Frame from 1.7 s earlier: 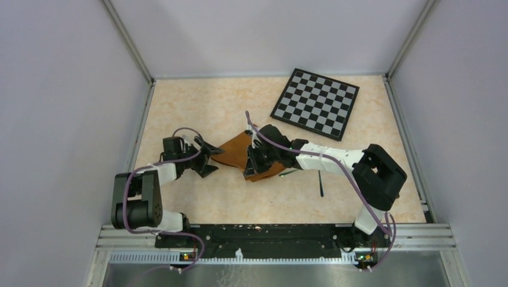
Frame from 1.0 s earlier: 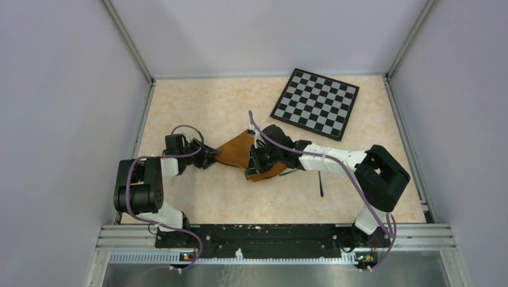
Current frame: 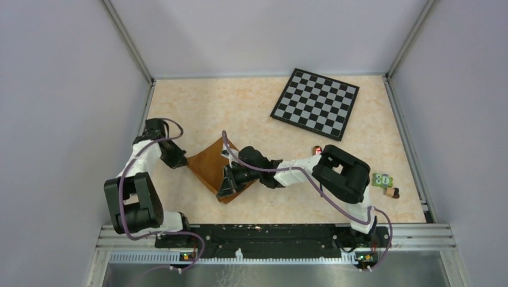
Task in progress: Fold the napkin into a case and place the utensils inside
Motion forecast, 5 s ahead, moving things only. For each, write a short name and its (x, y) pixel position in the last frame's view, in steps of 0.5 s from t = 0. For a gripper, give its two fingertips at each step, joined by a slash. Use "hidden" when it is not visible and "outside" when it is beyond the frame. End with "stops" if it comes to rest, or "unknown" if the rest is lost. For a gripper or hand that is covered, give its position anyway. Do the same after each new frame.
brown cloth napkin: (221, 169) (225, 168) (226, 167) (228, 167) (230, 164) (232, 163) stops
robot's left gripper: (187, 163)/(187, 163) (200, 157)/(200, 157) (206, 158)/(206, 158) (208, 156)/(208, 156) (210, 152)/(210, 152) (210, 150)/(210, 150) (211, 150)/(211, 150) (209, 150)/(225, 140) (198, 140)/(208, 131) (203, 148)/(203, 148) (210, 146)/(210, 146)
robot's right gripper: (218, 196)/(218, 196) (231, 191)/(231, 191) (236, 190)/(236, 190) (239, 188)/(239, 188) (240, 186)/(243, 185) (234, 169)/(244, 163) (230, 168)/(235, 165) (233, 167)/(233, 167) stops

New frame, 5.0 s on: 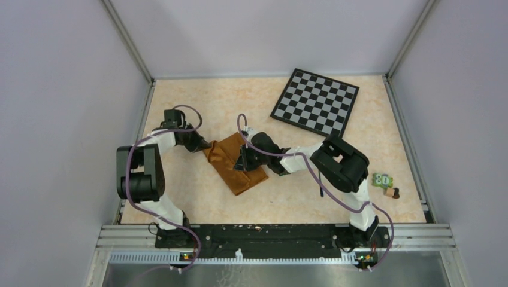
brown cloth napkin: (236, 163) (238, 164) (240, 166) (242, 166) (242, 166) (245, 166) (245, 166) (245, 166) (244, 166) (233, 175) (227, 178)
robot's left gripper: (210, 146)/(210, 146) (215, 147)/(215, 147) (217, 148)/(217, 147) (218, 149)/(219, 148) (219, 149)/(219, 149) (221, 150)/(221, 150) (222, 149)/(222, 149) (221, 149)/(222, 148) (217, 152)/(224, 146) (222, 155)/(238, 148) (240, 190)/(260, 189)
robot's right gripper: (234, 167)/(235, 167) (236, 169)/(237, 169) (241, 175)/(241, 175) (228, 165)/(236, 162) (214, 172)/(219, 170) (224, 183)/(228, 181) (235, 195)/(239, 193) (240, 200)/(245, 196) (263, 162)/(271, 162) (246, 184)/(252, 184) (285, 152)/(297, 155)

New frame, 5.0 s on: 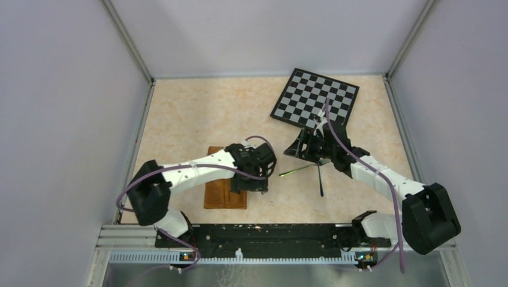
brown cloth napkin: (226, 178) (226, 178) (226, 178) (226, 178) (228, 177) (232, 177) (235, 177) (237, 177) (242, 172) (247, 166) (247, 164)
robot's left gripper: (240, 192)/(261, 192) (238, 198)/(255, 199) (236, 196)/(248, 197) (243, 198)/(243, 198) (247, 191)/(247, 191) (249, 188)/(249, 188) (252, 188)/(252, 188) (245, 165)/(257, 164) (234, 158)/(235, 157) (236, 159)/(236, 159) (241, 155)/(241, 155)
robot's right gripper: (286, 152)/(297, 155) (288, 161)/(299, 164) (287, 161)/(297, 163) (284, 162)/(294, 164) (270, 161)/(279, 166) (245, 162)/(252, 168) (246, 164)/(248, 165) (249, 163)/(250, 163) (252, 159)/(253, 159) (256, 153)/(256, 153) (242, 146)/(242, 146)

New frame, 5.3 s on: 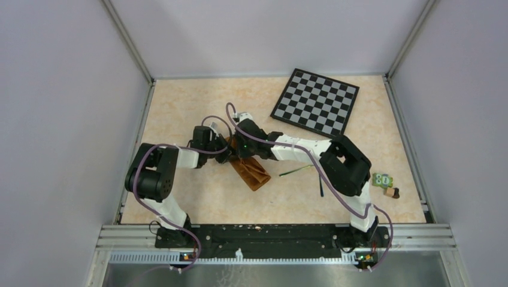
brown cloth napkin: (247, 163) (246, 162) (245, 162) (243, 164) (241, 163) (238, 165) stops
robot's left gripper: (241, 155)/(241, 155) (230, 155)/(231, 153) (229, 151)/(229, 151) (229, 150)/(230, 150) (219, 143)/(220, 141) (218, 149)/(219, 148) (217, 150)/(219, 148) (211, 152)/(218, 144) (209, 154)/(218, 145) (209, 156)/(218, 147) (208, 159)/(218, 150)
robot's right gripper: (238, 152)/(238, 152) (239, 151)/(240, 151) (238, 152)/(239, 152) (235, 158)/(235, 158) (235, 155)/(235, 155) (229, 156)/(229, 156) (226, 160)/(229, 157) (225, 168)/(231, 161) (222, 158)/(234, 150) (232, 148)/(244, 148) (229, 146)/(238, 145)

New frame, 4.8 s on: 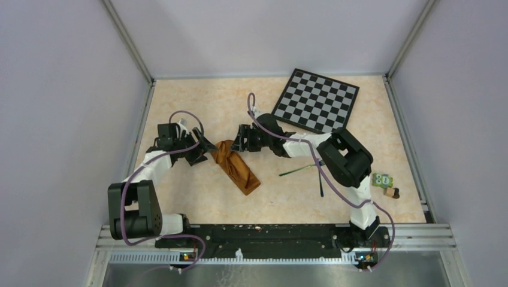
robot's left gripper: (208, 157)/(218, 149) (205, 161)/(217, 153) (211, 152)/(220, 147) (214, 153)/(220, 151) (216, 152)/(217, 152) (216, 149)/(217, 149) (215, 150)/(215, 150) (216, 150)/(216, 150) (216, 153)/(216, 153) stops
robot's right gripper: (230, 148)/(240, 148) (229, 145)/(236, 145) (230, 145)/(232, 145) (231, 146)/(232, 146) (231, 145)/(231, 145) (226, 146)/(226, 146) (225, 147)/(226, 147) (220, 151)/(220, 151) (215, 152)/(215, 152) (219, 154)/(222, 155) (225, 152)/(226, 153)

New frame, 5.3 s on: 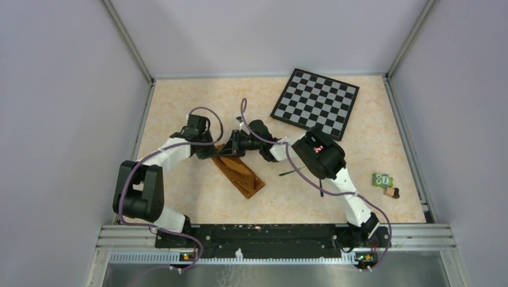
robot's left gripper: (216, 155)/(216, 155) (215, 154)/(215, 154) (216, 154)/(216, 154) (216, 155)/(216, 155) (216, 155)/(216, 155) (216, 156)/(216, 156) (218, 156)/(218, 156) (216, 157)/(216, 157) (217, 158)/(217, 158) (204, 161)/(211, 156) (218, 163)/(220, 161)

